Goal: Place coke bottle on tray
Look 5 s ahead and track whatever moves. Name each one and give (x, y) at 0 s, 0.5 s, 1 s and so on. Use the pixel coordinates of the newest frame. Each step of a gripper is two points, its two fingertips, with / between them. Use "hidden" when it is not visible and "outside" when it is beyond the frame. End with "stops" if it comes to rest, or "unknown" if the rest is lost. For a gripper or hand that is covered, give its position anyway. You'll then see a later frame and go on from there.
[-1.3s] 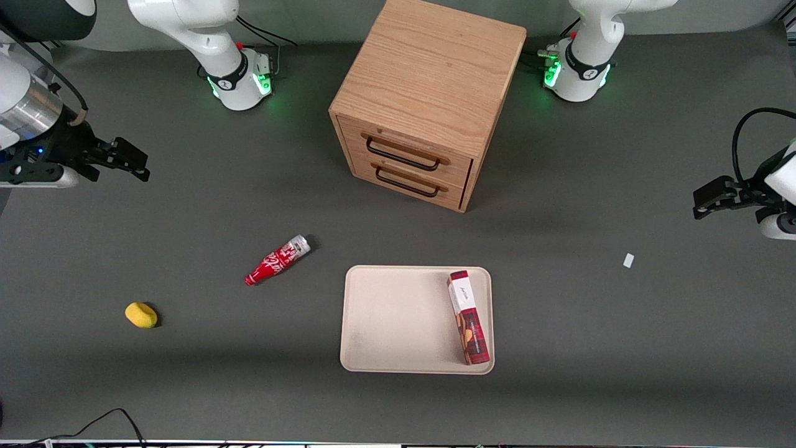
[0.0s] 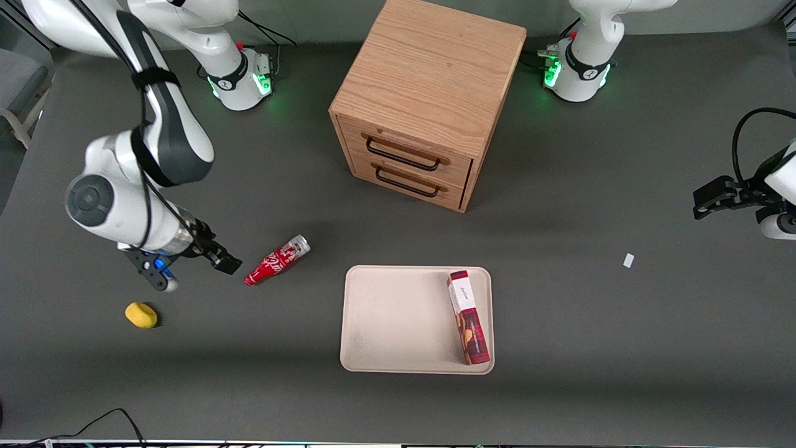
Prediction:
red coke bottle: (279, 260) (279, 260) (279, 260) (278, 260) (272, 262) (255, 270) (254, 279) (302, 299) (351, 319) (362, 320) (362, 321)
gripper: (215, 239)/(239, 264) (259, 251)/(277, 277) (276, 243)/(293, 269) (279, 249)/(289, 264) (279, 252)/(288, 267) (254, 257)/(267, 272) (234, 270)/(255, 279) (311, 295)/(334, 295) (344, 315)/(364, 311) (355, 316)/(374, 313) (345, 323)/(375, 317)

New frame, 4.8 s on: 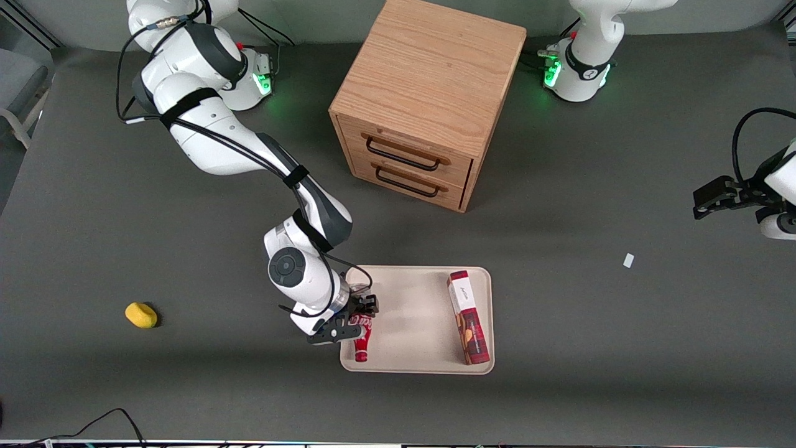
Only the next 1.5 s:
gripper: (353, 318)/(374, 315) (337, 326)/(370, 320) (238, 297)/(278, 296) (177, 247)/(221, 246)

